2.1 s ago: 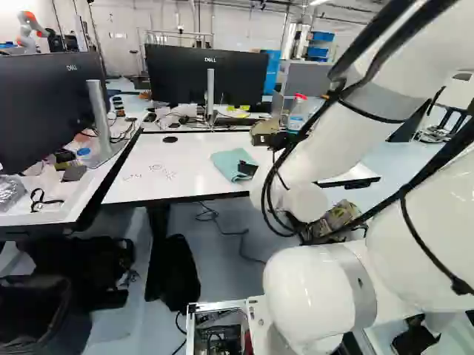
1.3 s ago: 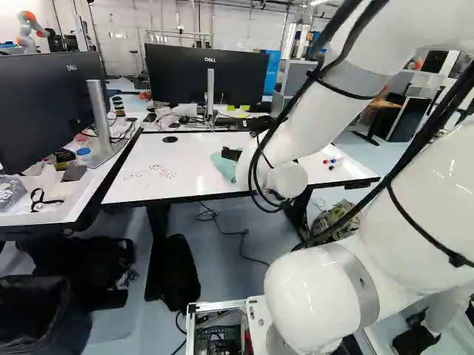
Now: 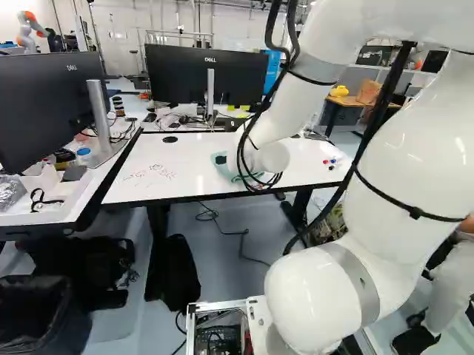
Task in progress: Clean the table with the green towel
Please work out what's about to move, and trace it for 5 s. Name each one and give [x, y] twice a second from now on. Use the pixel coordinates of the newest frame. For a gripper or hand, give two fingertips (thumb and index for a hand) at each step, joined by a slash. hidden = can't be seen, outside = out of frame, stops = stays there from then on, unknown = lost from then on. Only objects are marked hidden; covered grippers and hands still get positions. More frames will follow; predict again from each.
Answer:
green towel: [235, 165] [235, 165] [236, 164] [236, 162] [236, 162] [236, 156] [234, 150] [222, 149] [209, 147] [197, 146] [183, 147]
robot's right gripper: [221, 160]/[249, 157] [221, 166]/[249, 164] [226, 166]/[243, 165] [233, 166]/[236, 165] [233, 161]/[236, 161] [234, 154]/[236, 153] [233, 146]/[236, 146] [222, 141]/[225, 140] [210, 141]/[213, 140] [198, 141]/[201, 140] [185, 142]/[188, 142]

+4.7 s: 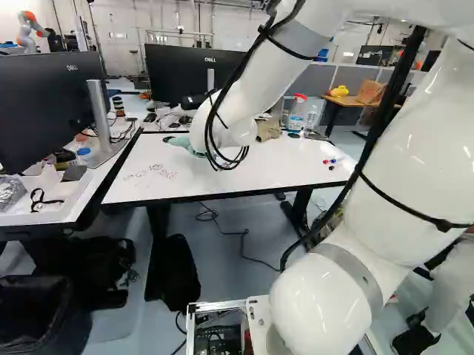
green towel: [191, 146] [177, 147] [164, 150] [164, 158] [165, 164] [167, 169] [169, 173] [169, 172] [170, 174] [171, 171] [172, 169]
human hand on the right: outside outside [453, 215]/[444, 223] [453, 215]/[444, 223] [453, 214]/[444, 223] [453, 214]/[444, 223] [453, 214]/[444, 223] [453, 214]/[444, 223] [450, 212]/[438, 223] [448, 212]/[436, 222] [446, 212]/[434, 221]
robot's right gripper: [193, 141]/[195, 141] [179, 143]/[182, 142] [166, 145]/[169, 145] [163, 153]/[167, 152] [166, 161]/[169, 160] [170, 168]/[173, 167] [172, 173]/[175, 171] [172, 173]/[175, 171] [172, 176]/[175, 174] [172, 176]/[175, 174] [174, 169]/[177, 168]

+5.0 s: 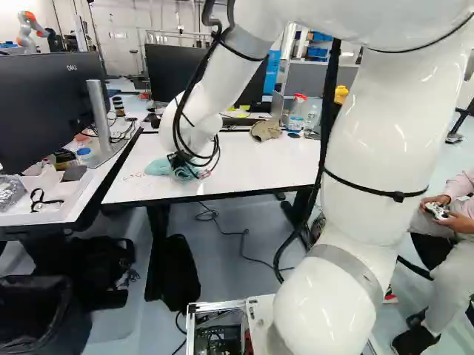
green towel: [172, 169] [169, 163] [164, 159] [155, 160] [145, 164] [134, 171] [131, 176] [138, 181] [149, 181] [163, 177] [174, 170]
robot's right gripper: [174, 168]/[177, 167] [173, 162]/[175, 161] [165, 158]/[168, 157] [152, 160]/[155, 159] [139, 165]/[142, 164] [126, 171]/[129, 170] [126, 178]/[129, 177] [137, 182]/[141, 181] [152, 182]/[155, 181] [167, 178]/[170, 177] [178, 171]/[181, 170]

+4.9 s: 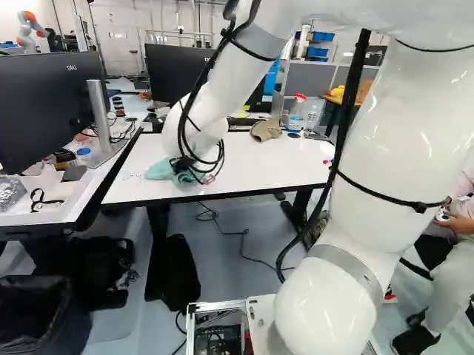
green towel: [173, 172] [176, 166] [179, 160] [171, 158] [163, 159] [153, 165] [144, 170] [134, 176] [137, 180] [149, 184] [161, 183]
human hand on the right: [446, 213]/[434, 222] [447, 213]/[435, 222] [447, 212]/[435, 222] [448, 212]/[436, 222] [447, 211]/[435, 221] [448, 211]/[435, 222] [448, 212]/[436, 222] [448, 212]/[437, 223] [448, 212]/[437, 223] [449, 212]/[438, 223] [455, 216]/[446, 224]
robot's right gripper: [176, 173]/[179, 172] [183, 166]/[186, 165] [180, 160]/[183, 159] [170, 158]/[172, 157] [157, 159]/[160, 158] [144, 162]/[147, 161] [133, 169]/[136, 167] [128, 176]/[131, 175] [136, 182]/[140, 180] [149, 185]/[153, 183] [164, 184]/[168, 182]

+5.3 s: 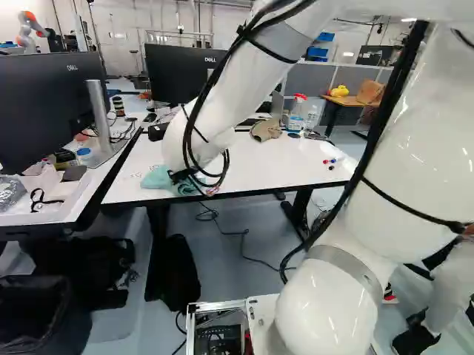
green towel: [170, 181] [176, 177] [190, 172] [199, 170] [203, 163] [194, 155] [179, 154] [167, 157] [168, 164] [169, 168] [169, 169]
robot's right gripper: [173, 182]/[177, 181] [177, 177]/[180, 176] [190, 168]/[194, 167] [204, 164]/[207, 163] [203, 159]/[206, 159] [192, 149]/[195, 149] [179, 149]/[182, 149] [166, 152]/[169, 151] [167, 160]/[170, 159] [168, 168]/[171, 167] [169, 170]/[172, 169]

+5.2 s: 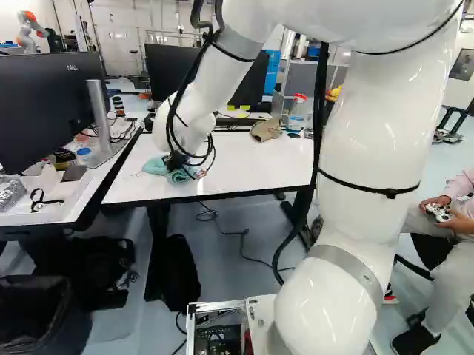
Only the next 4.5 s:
green towel: [170, 169] [166, 171] [153, 174] [141, 177] [143, 173] [148, 167] [157, 164] [167, 165] [172, 170] [168, 174]
robot's right gripper: [170, 173]/[173, 171] [165, 175]/[168, 174] [151, 180]/[154, 179] [136, 182]/[139, 181] [134, 176]/[137, 174] [147, 170]/[150, 169] [160, 165]/[163, 164] [169, 168]/[172, 167] [171, 174]/[174, 173] [161, 179]/[164, 178]

